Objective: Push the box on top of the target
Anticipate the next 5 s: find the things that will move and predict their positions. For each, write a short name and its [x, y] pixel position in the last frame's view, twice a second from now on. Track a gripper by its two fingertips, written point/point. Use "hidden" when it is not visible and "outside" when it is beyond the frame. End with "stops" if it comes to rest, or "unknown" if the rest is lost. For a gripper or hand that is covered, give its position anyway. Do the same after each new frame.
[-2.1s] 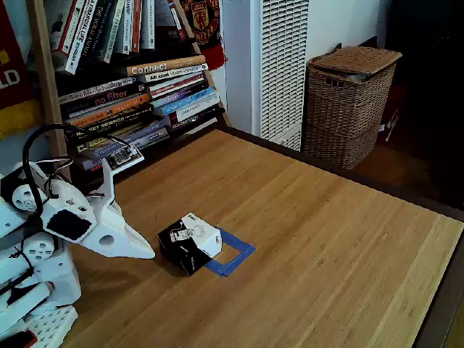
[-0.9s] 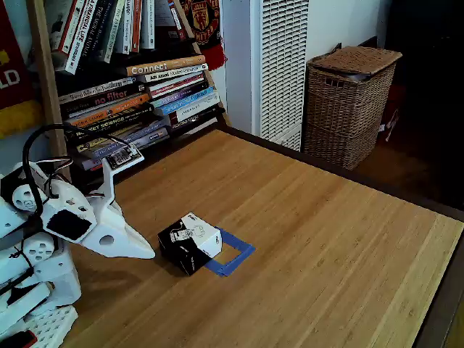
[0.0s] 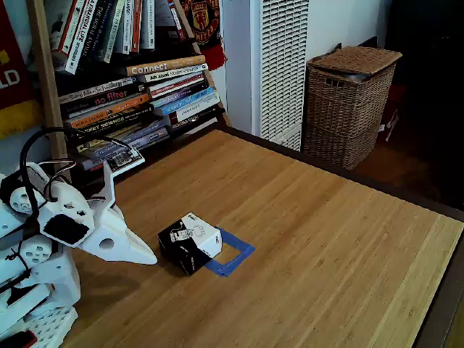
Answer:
gripper: [150, 260]/[150, 260] [150, 252]/[150, 252] [158, 251]/[158, 251] [182, 239]/[182, 239] [175, 240]/[175, 240] [168, 254]/[168, 254] [165, 257]/[165, 257] [167, 257]/[167, 257] [163, 257]/[163, 257] [151, 256]/[151, 256] [157, 253]/[157, 253]

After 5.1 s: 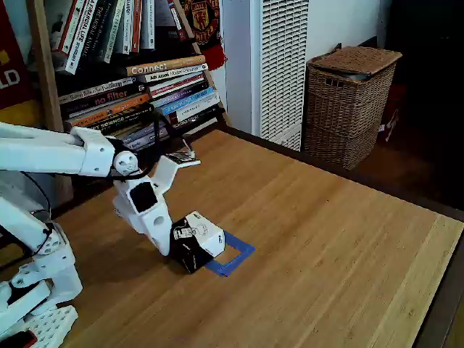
black and white box: [194, 241] [199, 239] [203, 237] [210, 235] [211, 235] stops
gripper: [160, 253]/[160, 253] [164, 249]/[164, 249] [174, 247]/[174, 247] [185, 246]/[185, 246] [193, 261]/[193, 261] [202, 256]/[202, 256] [203, 261]/[203, 261] [185, 242]/[185, 242] [176, 227]/[176, 227] [175, 217]/[175, 217] [192, 204]/[192, 204]

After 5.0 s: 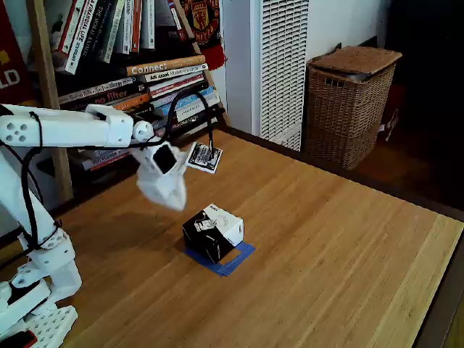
gripper: [192, 204]/[192, 204] [208, 189]/[208, 189] [212, 196]/[212, 196] [201, 208]/[201, 208] [210, 210]/[210, 210] [213, 213]/[213, 213] [217, 212]/[217, 212] [221, 207]/[221, 207] [224, 207]/[224, 207] stops

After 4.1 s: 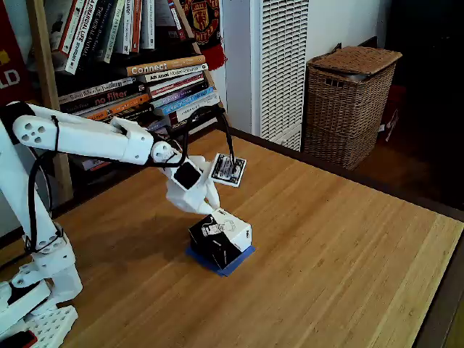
gripper: [224, 208]/[224, 208] [225, 208]/[225, 208] [222, 204]/[222, 204] [203, 187]/[203, 187] [169, 212]/[169, 212] [155, 219]/[155, 219] [146, 219]/[146, 219] [140, 235]/[140, 235] [137, 236]/[137, 236] [135, 235]/[135, 235] [137, 232]/[137, 232]

